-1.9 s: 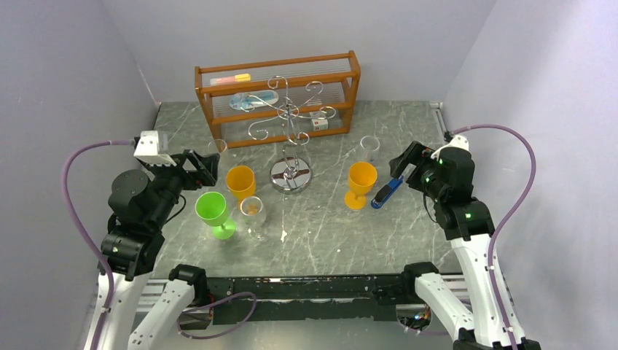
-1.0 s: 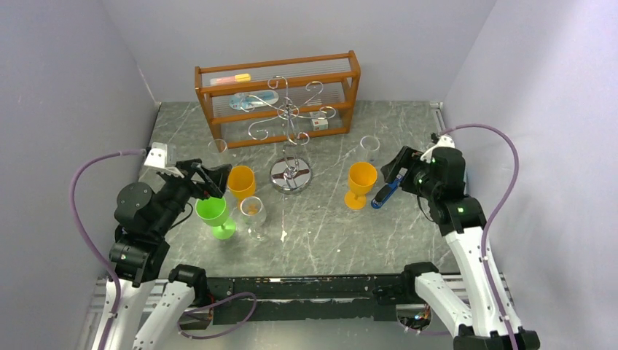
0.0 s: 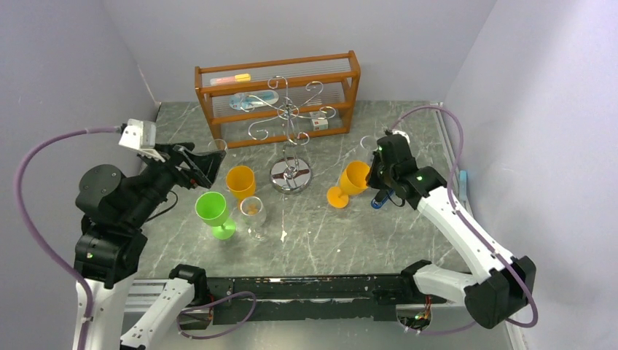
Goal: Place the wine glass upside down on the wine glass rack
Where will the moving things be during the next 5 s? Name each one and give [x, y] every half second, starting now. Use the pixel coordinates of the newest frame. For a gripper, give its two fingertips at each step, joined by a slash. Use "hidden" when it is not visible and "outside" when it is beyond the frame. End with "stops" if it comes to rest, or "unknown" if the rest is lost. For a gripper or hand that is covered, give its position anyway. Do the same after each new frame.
orange plastic wine glass: [351, 183] [366, 144] [381, 115] [378, 111] [378, 119] [374, 124] [366, 127] [357, 137] [347, 150] [352, 154] [361, 137]
robot's left gripper: [195, 143]/[223, 149] [219, 131]/[236, 140] [253, 105]/[257, 108] [326, 115]/[331, 118] [352, 108]/[360, 111] [347, 97]/[351, 96] [349, 94]/[349, 94] [334, 106]/[335, 107] [356, 141]/[356, 142] [363, 150]/[363, 151] [325, 127]/[340, 158]
robot's right gripper: [368, 178]/[368, 178] [388, 146]/[389, 146] [405, 121]/[405, 121] [397, 116]/[397, 116] [394, 123]/[394, 123] [388, 128]/[388, 128] [379, 141]/[381, 136] [399, 148]/[408, 150] [384, 133]/[393, 127] [361, 137]/[361, 137] [367, 121]/[367, 121]

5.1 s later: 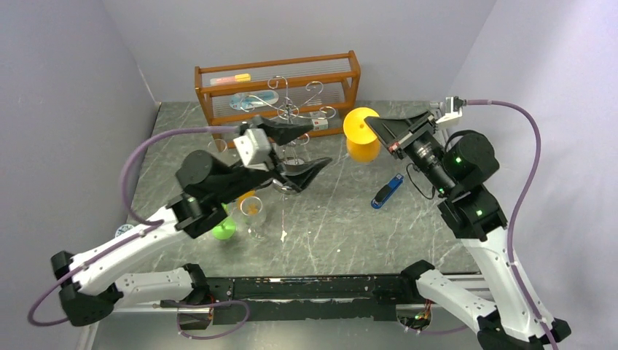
orange plastic wine glass: [362, 135] [350, 114] [334, 103] [326, 100] [317, 98] [311, 101] [312, 102] [317, 102] [321, 102] [309, 109] [314, 109]
robot's left gripper: [314, 127]/[331, 157] [245, 143]/[266, 158] [226, 157]/[249, 164] [225, 162]/[248, 167] [222, 164]/[245, 168] [217, 166]/[241, 167] [216, 167]/[240, 168] [218, 168]/[242, 168] [219, 168]/[243, 168] [220, 169]/[245, 169] [226, 185]/[251, 187]
robot's right gripper: [367, 118]/[367, 118] [353, 93]/[353, 93] [336, 80]/[336, 80] [325, 66]/[325, 67] [313, 73]/[313, 73] [304, 77]/[305, 77] [305, 80]/[305, 81] [321, 74]/[321, 74] [315, 70]/[321, 79] [326, 71]/[341, 83] [352, 115]/[371, 121]

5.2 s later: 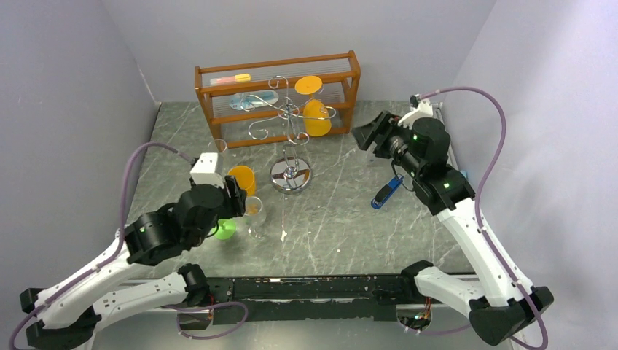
green plastic wine glass: [215, 214] [215, 214] [215, 214] hidden [211, 186] [234, 170] [298, 176] [325, 175] [334, 174] [344, 173] [349, 174]
robot's left gripper: [227, 190]/[246, 191] [213, 204]/[229, 202] [222, 209]/[229, 208] [226, 207]/[226, 207] [208, 167]/[208, 167] [237, 162]/[237, 162] [298, 176]/[298, 176] [330, 180]/[330, 180] [343, 185]/[343, 185] [349, 189]/[349, 189] [353, 192]/[353, 192]
robot's right gripper: [353, 129]/[372, 134] [351, 152]/[368, 157] [354, 153]/[369, 158] [357, 154]/[372, 160] [354, 157]/[369, 162] [347, 164]/[356, 173] [367, 168]/[366, 182] [367, 172]/[365, 186] [371, 170]/[369, 191] [373, 165]/[366, 179] [364, 162]/[360, 169]

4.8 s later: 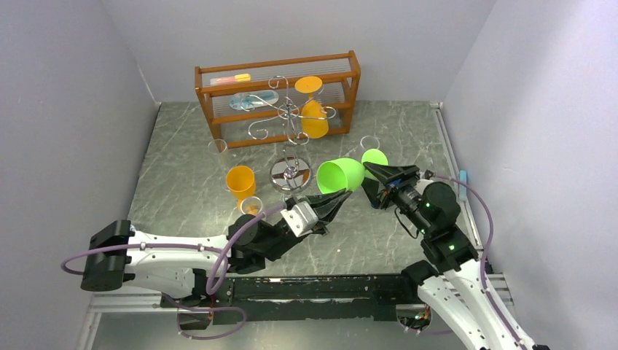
green plastic wine glass: [349, 173] [349, 174] [351, 178] [358, 183] [355, 190] [349, 200] [348, 200] [348, 200] [343, 185] [300, 172] [241, 148]
robot's left gripper: [352, 190]/[352, 190] [354, 195]/[354, 195] [338, 197]/[352, 224] [315, 199]/[331, 228] [321, 191]/[344, 204] [333, 167]/[351, 170] [347, 186]/[354, 188] [349, 185]/[352, 185] [341, 180]/[341, 180] [307, 170]/[307, 170] [242, 143]/[242, 143]
robot's right gripper: [365, 163]/[360, 176] [362, 161]/[360, 164] [369, 157]/[369, 158] [371, 160]/[371, 160] [357, 177]/[358, 176] [350, 191]/[350, 190] [351, 189]/[352, 188] [348, 191]/[349, 190] [344, 198]/[353, 177] [354, 199]/[367, 177] [358, 191]/[373, 172]

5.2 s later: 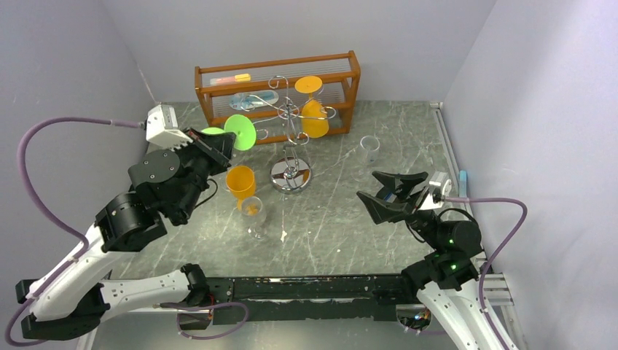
green plastic wine glass: [220, 139] [220, 117] [232, 117] [247, 123] [253, 118] [245, 111] [240, 116] [245, 122] [251, 125] stops
robot's left gripper: [234, 133]/[234, 133] [247, 109]/[247, 109] [246, 97]/[246, 97] [252, 108]/[252, 108] [256, 104]/[256, 104] [243, 96]/[243, 96] [237, 102]/[237, 102] [238, 115]/[242, 109] [211, 135]/[231, 124] [218, 171]/[231, 169] [218, 195]/[234, 188]
robot's right gripper: [359, 190]/[373, 171] [359, 187]/[373, 170] [360, 185]/[375, 168] [361, 184]/[376, 167] [362, 184]/[377, 168] [363, 184]/[378, 168] [363, 184]/[378, 168] [363, 181]/[379, 166] [359, 173]/[374, 164] [357, 170]/[371, 165] [353, 174]/[366, 170]

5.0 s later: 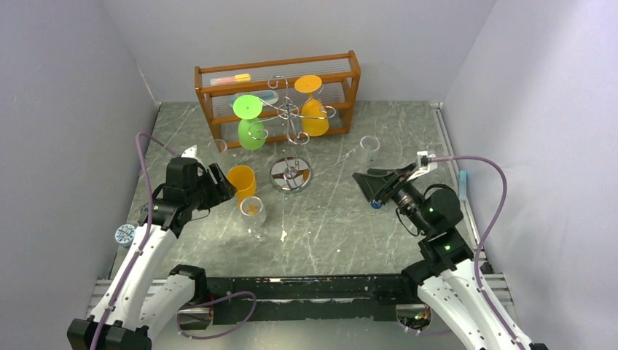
orange plastic wine glass: [242, 188] [242, 188] [243, 189] [223, 170] [200, 155] [229, 140] [248, 124] [276, 116] [324, 128] [351, 142] [367, 157]
robot's left gripper: [218, 196]/[234, 189] [221, 193]/[235, 186] [225, 189]/[225, 189] [203, 168]/[203, 168] [172, 156]/[172, 156] [187, 135]/[187, 135] [213, 112]/[213, 112] [242, 107]/[242, 107] [297, 116]/[297, 116] [327, 138]/[327, 138] [337, 149]/[337, 149]
robot's right gripper: [355, 173]/[368, 169] [341, 184]/[353, 180] [331, 189]/[344, 184] [333, 185]/[347, 179] [333, 183]/[345, 176] [334, 180]/[340, 173] [334, 186]/[337, 178] [334, 184]/[336, 176] [347, 184]/[348, 175] [366, 174]/[358, 166] [391, 155]/[376, 152]

